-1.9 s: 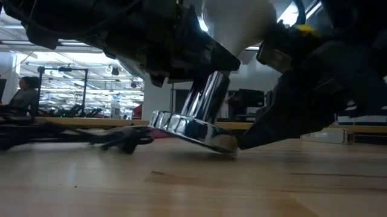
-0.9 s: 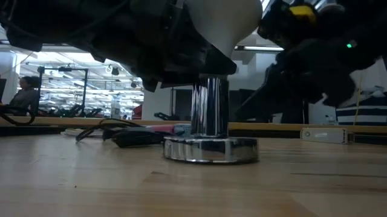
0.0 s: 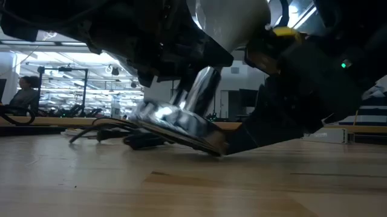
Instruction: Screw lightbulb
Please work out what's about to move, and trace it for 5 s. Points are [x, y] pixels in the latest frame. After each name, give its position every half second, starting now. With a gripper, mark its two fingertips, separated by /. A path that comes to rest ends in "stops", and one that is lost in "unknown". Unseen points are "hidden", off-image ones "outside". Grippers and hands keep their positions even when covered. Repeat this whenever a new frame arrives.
white light bulb: [227, 25] [226, 26] [223, 27] [214, 25] [210, 24] [210, 27] [218, 29] [233, 16] [240, 27] [236, 34] [227, 26]
chrome lamp socket base: [186, 116] [182, 116] [179, 116] [177, 116] [163, 112] [160, 110] [181, 111] [207, 95] [219, 106] [217, 123] [213, 126]
bundled black power cord: [121, 134] [138, 135] [152, 136] [159, 136] [186, 137] [218, 138] [223, 136] [231, 136] [240, 137] [244, 137] [247, 136]
robot's left gripper: [218, 84]/[227, 78] [214, 86]/[223, 81] [212, 69]/[221, 60] [206, 74]/[215, 64] [199, 85]/[208, 77] [198, 86]/[207, 81] [206, 78]/[216, 72] [227, 48]/[237, 38] [238, 67]/[248, 56] [231, 90]/[241, 82] [225, 95]/[235, 89]
robot's right gripper: [221, 126]/[221, 126] [180, 90]/[180, 90] [208, 87]/[208, 87] [199, 120]/[199, 120] [198, 133]/[198, 133] [136, 39]/[136, 39] [198, 32]/[198, 32] outside [299, 47]/[299, 47] [270, 88]/[270, 88] [250, 142]/[250, 142]

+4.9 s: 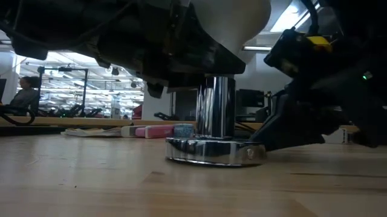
white light bulb: [229, 26] [230, 28] [231, 30] [233, 30] [237, 23] [233, 6] [201, 31] [171, 101] [169, 117] [167, 121] [167, 121]
chrome lamp socket base: [215, 128] [188, 116] [167, 109] [169, 105] [183, 110] [201, 127] stops
bundled black power cord: [245, 136] [285, 145] [312, 159] [313, 164] [311, 162] stops
robot's left gripper: [228, 94]/[237, 87] [220, 95]/[230, 89] [218, 97]/[228, 92] [219, 79]/[228, 73] [228, 51]/[238, 42] [232, 34]/[242, 25] [195, 36]/[205, 32] [154, 110]/[162, 110] [152, 130]/[159, 131] [150, 130]/[159, 133] [139, 84]/[146, 79]
robot's right gripper: [249, 139]/[249, 139] [242, 123]/[242, 123] [156, 93]/[156, 93] [225, 119]/[225, 119] [278, 88]/[278, 88] [285, 92]/[285, 92] [287, 88]/[287, 88] [271, 91]/[271, 91] [246, 100]/[246, 100] [244, 106]/[244, 103] [252, 83]/[249, 79]

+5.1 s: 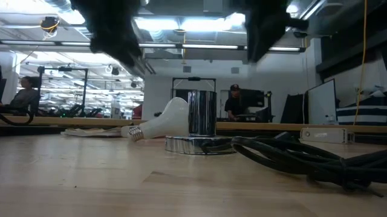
robot's left gripper: [135, 71]/[141, 63] [128, 35]/[130, 20] [127, 33]/[117, 25] [123, 77]/[112, 73] [115, 85]/[103, 82] [111, 97]/[97, 98] [99, 120]/[83, 125] [89, 133]/[71, 140] [90, 130]/[73, 137] [90, 130]/[73, 137] [87, 125]/[70, 130]
robot's right gripper: [255, 63]/[251, 60] outside outside outside outside outside [281, 38]/[284, 38] [237, 27]/[234, 29] [274, 110]/[270, 109] [299, 126]/[294, 124] [305, 135]/[299, 132]

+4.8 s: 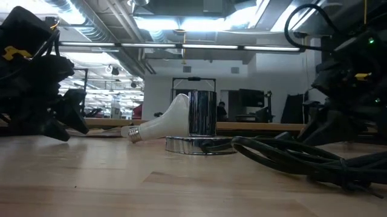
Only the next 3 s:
robot's left gripper: [88, 132]/[71, 139] [97, 92]/[82, 92] [97, 42]/[84, 32] [101, 46]/[90, 38] stops
robot's right gripper: [308, 138]/[302, 136] [303, 116]/[297, 114] [301, 54]/[296, 56] [314, 14]/[309, 20] [314, 25]/[309, 30] [314, 36]/[309, 40] [314, 36]/[309, 40]

